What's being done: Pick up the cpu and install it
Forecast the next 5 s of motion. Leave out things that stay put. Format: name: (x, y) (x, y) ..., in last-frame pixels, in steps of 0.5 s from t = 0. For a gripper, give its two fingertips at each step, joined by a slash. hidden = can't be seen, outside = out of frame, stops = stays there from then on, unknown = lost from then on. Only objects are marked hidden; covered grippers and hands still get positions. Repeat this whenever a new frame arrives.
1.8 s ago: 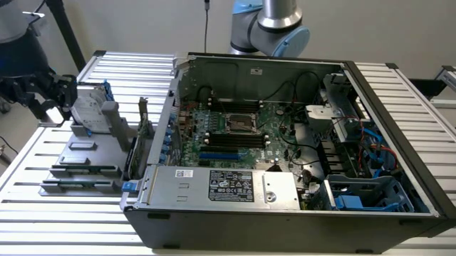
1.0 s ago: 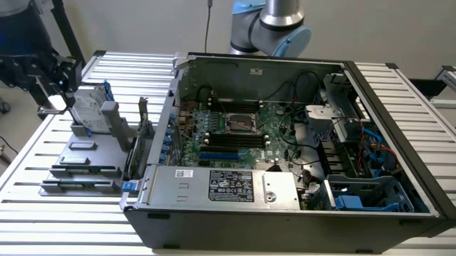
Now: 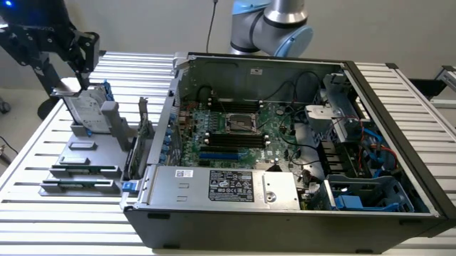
square silver CPU: (67, 87) (81, 84) (93, 82) (105, 81) (119, 79) (134, 78) (149, 76) (162, 76) (175, 75) (188, 76) (202, 76)
gripper: (88, 87)/(61, 85) (99, 84)/(73, 81) (112, 82)/(85, 80) (125, 80)/(98, 78) (138, 79)/(112, 77) (151, 78)/(125, 75) (164, 77)/(138, 74) (177, 76)/(152, 74) (189, 76)/(164, 74) (202, 76)/(177, 74) (214, 77)/(190, 75)

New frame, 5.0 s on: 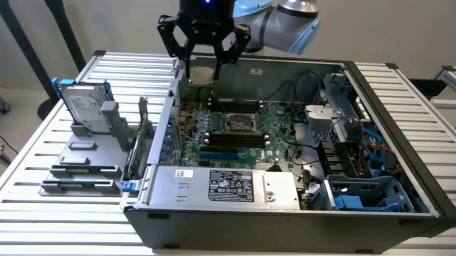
square silver CPU: (202, 76) (211, 77) (220, 77) (226, 77) (231, 75) (233, 73) (235, 73) (236, 75) (239, 77) (241, 79) (242, 81)
gripper: (214, 77)/(190, 75) (225, 79)/(202, 77) (233, 80)/(211, 78) (238, 79)/(216, 77) (242, 77)/(221, 75) (245, 75)/(225, 74) (245, 75)/(226, 73) (246, 77)/(227, 75) (248, 79)/(229, 77) (250, 81)/(232, 79) (252, 83)/(233, 81)

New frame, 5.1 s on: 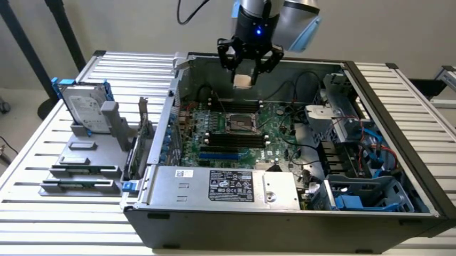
gripper: (252, 83)/(234, 82) (253, 86)/(234, 84) (253, 86)/(235, 85) (253, 86)/(235, 85) (253, 86)/(235, 85) (253, 87)/(235, 85) (253, 88)/(235, 86) (254, 89)/(236, 86) (254, 90)/(237, 87) stops

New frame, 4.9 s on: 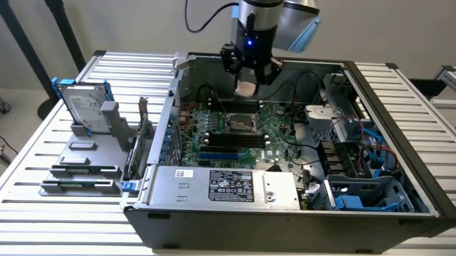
square silver CPU: (245, 89) (246, 90) (247, 91) (247, 93) (247, 94) (247, 95) (247, 97) (247, 98) (247, 99) stops
gripper: (255, 93)/(238, 88) (256, 94)/(240, 88) (256, 96)/(241, 89) (257, 98)/(242, 90) (257, 99)/(243, 91) (256, 101)/(244, 92) (255, 103)/(244, 93) (255, 105)/(244, 94) (254, 106)/(245, 95) stops

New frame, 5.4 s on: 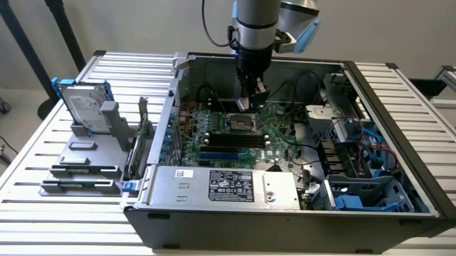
square silver CPU: (246, 102) (244, 103) (243, 104) (242, 105) (241, 106) (240, 107) (240, 107) (240, 108) (240, 109) stops
gripper: (252, 111)/(246, 99) (251, 112)/(245, 100) (249, 113)/(244, 101) (247, 113)/(241, 101) (246, 114)/(241, 102) (245, 114)/(241, 102) (244, 115)/(241, 103) (243, 116)/(242, 104) (243, 118)/(242, 105) stops

